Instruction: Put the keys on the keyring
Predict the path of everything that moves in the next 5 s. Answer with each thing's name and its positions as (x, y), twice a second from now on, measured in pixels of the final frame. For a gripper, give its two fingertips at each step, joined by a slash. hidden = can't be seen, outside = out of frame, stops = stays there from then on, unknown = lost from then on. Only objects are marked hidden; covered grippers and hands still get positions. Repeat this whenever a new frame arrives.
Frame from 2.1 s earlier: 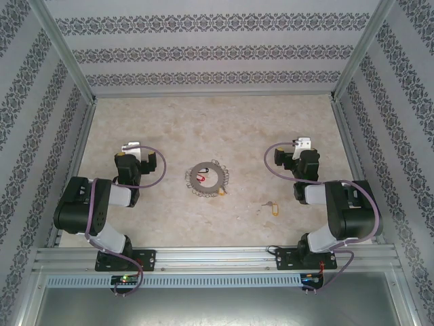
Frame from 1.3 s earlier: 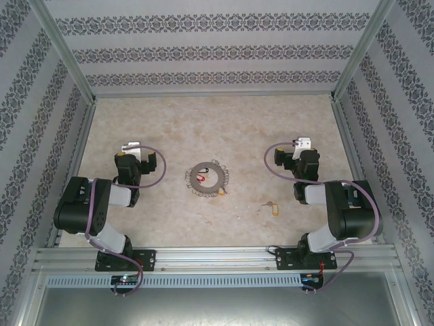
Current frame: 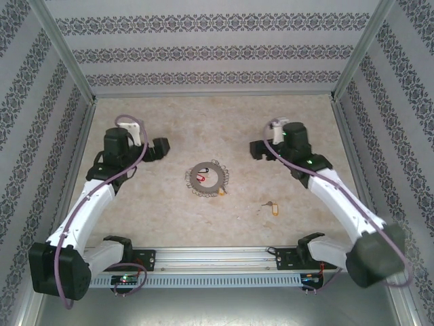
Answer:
metal disc with keyrings: (207, 179) (207, 179) (207, 179) (207, 179) (207, 178) (207, 177) (207, 178) (208, 179) (208, 174) (204, 190) (203, 192)
robot's left gripper: (145, 143)/(166, 141) (158, 164)/(178, 162) (160, 162)/(179, 159) (160, 161)/(179, 159) (160, 161)/(179, 159) (160, 161)/(179, 159) (160, 160)/(178, 158) (160, 156)/(177, 155) (175, 154)/(183, 164) (190, 167)/(193, 181) (201, 175)/(202, 185)
robot's right gripper: (254, 144)/(277, 140) (219, 159)/(234, 153) (216, 160)/(225, 156) (218, 164)/(226, 161) (217, 165)/(224, 162) (216, 164)/(222, 162) (219, 164)/(220, 164) (214, 164)/(214, 163) (205, 165)/(205, 165) (208, 178)/(208, 178) (207, 180)/(207, 180)

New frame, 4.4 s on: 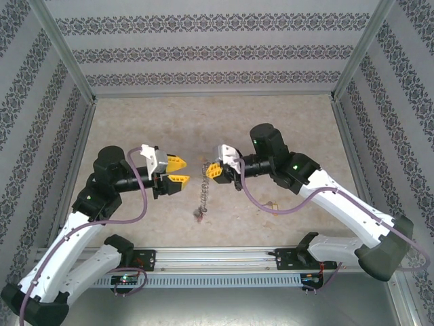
metal disc with keyrings: (204, 190) (203, 191) (202, 193) (205, 194) (211, 195) stops
robot's left gripper: (187, 165)/(190, 178) (200, 174)/(201, 185) (204, 177)/(205, 184) (207, 180)/(207, 180) (209, 180)/(209, 180) (208, 179)/(208, 179) (207, 184)/(207, 184) (207, 185)/(207, 185) (208, 185)/(208, 185) (205, 180)/(205, 186) (206, 180)/(207, 186)
robot's right gripper: (207, 175)/(207, 175) (207, 180)/(207, 180) (206, 180)/(206, 179) (207, 180)/(207, 179) (210, 182)/(210, 180) (213, 187)/(213, 176) (214, 186)/(215, 177) (213, 187)/(213, 180) (212, 186)/(212, 185) stops

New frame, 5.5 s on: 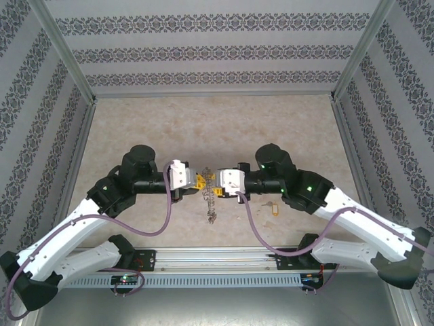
robot's right gripper: (212, 189)/(212, 180) (214, 188)/(214, 180) (208, 186)/(208, 180) (207, 181)/(207, 180) (208, 182)/(208, 176) (209, 185)/(210, 177) (208, 184)/(208, 180) (209, 185)/(209, 179) (207, 183)/(207, 182) (208, 180)/(208, 179) (216, 186)/(217, 174)

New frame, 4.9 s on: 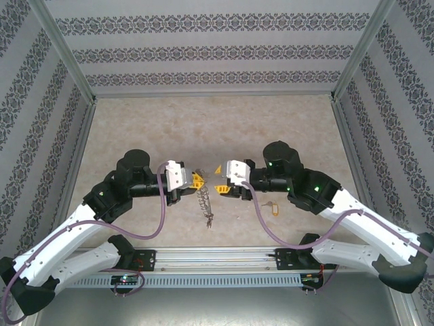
metal disc with keyrings: (204, 196) (205, 197) (207, 196) (202, 194) (197, 190) (194, 183) (193, 181) (193, 182) (194, 183) (191, 187) (189, 189)
key with yellow tag: (273, 207) (273, 207) (273, 207) (273, 207) (273, 207) (272, 207) (271, 208) (257, 203) (235, 194) stops
robot's left gripper: (204, 183)/(204, 183) (205, 183)/(205, 184) (206, 183)/(206, 183) (199, 177)/(199, 178) (196, 178)/(196, 178) (192, 171)/(192, 171) (191, 166)/(191, 167) (191, 167)/(191, 167) (190, 169)/(190, 169) (189, 173)/(189, 174) (187, 175)/(188, 175)
robot's right gripper: (215, 186)/(216, 174) (213, 188)/(213, 178) (215, 188)/(216, 175) (251, 174)/(264, 170) (270, 183)/(286, 188) (263, 189)/(278, 195) (262, 201)/(277, 207) (231, 191)/(244, 196) (232, 187)/(245, 189) (231, 176)/(241, 169) (240, 188)/(243, 178)

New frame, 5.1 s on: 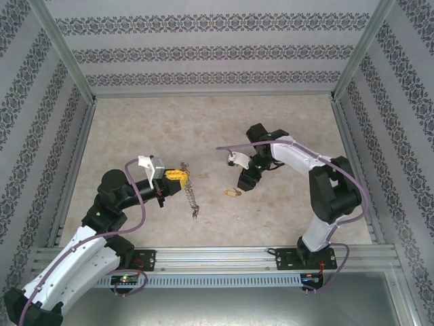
metal disc with keyrings: (189, 189) (189, 189) (189, 189) (188, 189) (188, 189) (187, 189) (187, 189) (188, 195) stops
key with yellow tag: (233, 193) (233, 193) (233, 193) (233, 193) (233, 194) (233, 196) hidden (213, 182) (197, 184) (192, 183) (194, 184)
robot's left gripper: (187, 176)/(187, 176) (187, 177)/(187, 177) (187, 177)/(187, 177) (186, 176)/(186, 176) (185, 176)/(185, 176) (184, 176)/(185, 176) (184, 177)/(184, 177) (186, 184)/(186, 184) stops
robot's right gripper: (239, 188)/(242, 178) (238, 195)/(239, 186) (238, 197)/(239, 190) (238, 197)/(238, 192) (237, 197)/(238, 194) (239, 195)/(239, 195) (231, 185)/(231, 185) (212, 179)/(212, 178) (199, 179)/(199, 178) (193, 181)/(194, 181) (196, 181)/(196, 180)

